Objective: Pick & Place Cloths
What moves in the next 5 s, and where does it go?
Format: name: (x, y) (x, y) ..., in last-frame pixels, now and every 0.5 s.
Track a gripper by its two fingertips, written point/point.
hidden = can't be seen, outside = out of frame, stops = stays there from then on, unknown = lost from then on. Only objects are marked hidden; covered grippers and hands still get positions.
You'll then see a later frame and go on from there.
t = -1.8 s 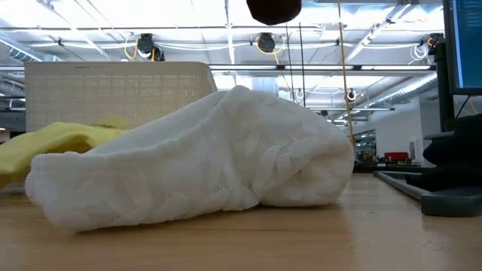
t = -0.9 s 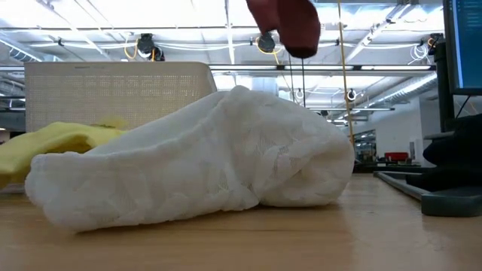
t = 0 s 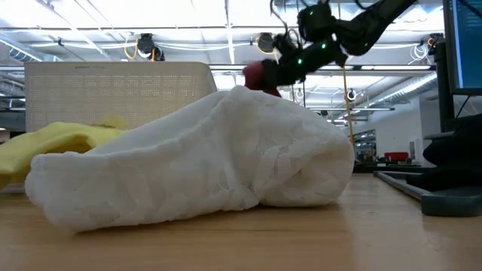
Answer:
black cloth: (456, 157) (456, 157) (456, 157) (456, 157) (456, 157) (456, 157) (456, 157) (456, 157) (456, 157) (457, 159) (450, 143)
robot's right gripper: (261, 89)/(261, 89) (260, 122)/(260, 122) (259, 142)/(259, 142) (253, 135)/(257, 135) (267, 91)/(273, 91) (328, 42)/(319, 48) (475, 31)/(427, 49) outside/(457, 94) outside/(447, 135) outside/(462, 170) outside/(479, 151)

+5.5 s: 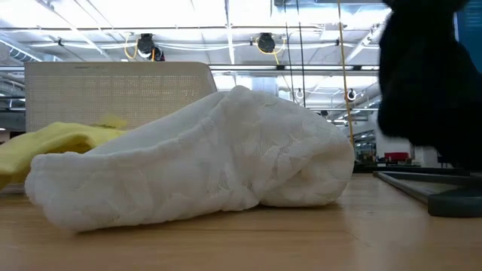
black cloth: (431, 96) (378, 32) hidden hidden hidden (248, 50) (249, 83) hidden hidden hidden hidden
robot's right gripper: (433, 41)/(432, 41) outside outside outside outside (252, 7)/(252, 7) (256, 55)/(256, 55) (266, 97)/(267, 97) (273, 125)/(273, 125) (271, 121)/(272, 121) (276, 115)/(279, 113)

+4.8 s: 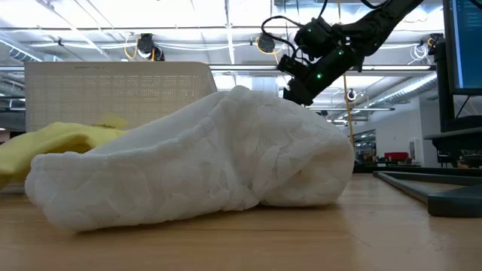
robot's left gripper: outside outside outside outside outside outside outside (125, 75)/(142, 64) (135, 81)/(150, 71) (112, 115)/(147, 109) (96, 153)/(139, 162)
robot's right gripper: (271, 122)/(273, 121) (284, 86)/(288, 86) (270, 96)/(271, 96) (270, 129)/(270, 129) (282, 87)/(282, 87) (314, 9)/(314, 9) outside outside stops

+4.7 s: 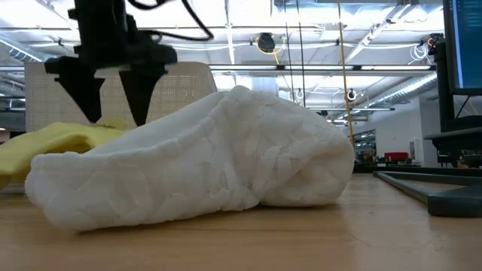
yellow cloth: (60, 153) (62, 155) (65, 148) (76, 103) hidden hidden hidden hidden (115, 6) (105, 4) (116, 4)
robot's left gripper: (97, 127)/(138, 128) (92, 177)/(133, 192) (107, 189)/(119, 194) (92, 139)/(101, 139) (125, 31)/(132, 21) outside outside outside outside outside outside

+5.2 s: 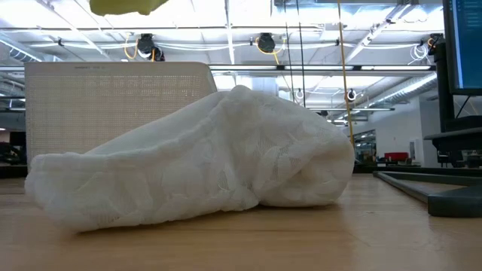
yellow cloth: (128, 5) (161, 24) (174, 51) hidden hidden hidden hidden hidden hidden hidden hidden
robot's left gripper: outside (176, 9)/(180, 13) (173, 56)/(175, 59) (163, 90)/(163, 90) (150, 118)/(150, 118) (140, 131)/(141, 129) (140, 131)/(143, 127) (126, 128)/(129, 127) (133, 77)/(143, 77) (185, 16)/outside (240, 1)/outside

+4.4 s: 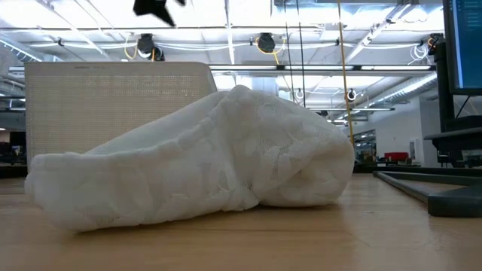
white lace cloth: (200, 164) (200, 164) (200, 164) (200, 164) (203, 155) (211, 144) (238, 121) (265, 99) (288, 67) (297, 10) hidden
robot's left gripper: (175, 29)/(184, 10) outside (249, 68)/(287, 36) (226, 110)/(273, 92) (212, 141)/(259, 130) (226, 214)/(272, 210) (270, 208)/(276, 207) (289, 113)/(295, 109) outside outside outside

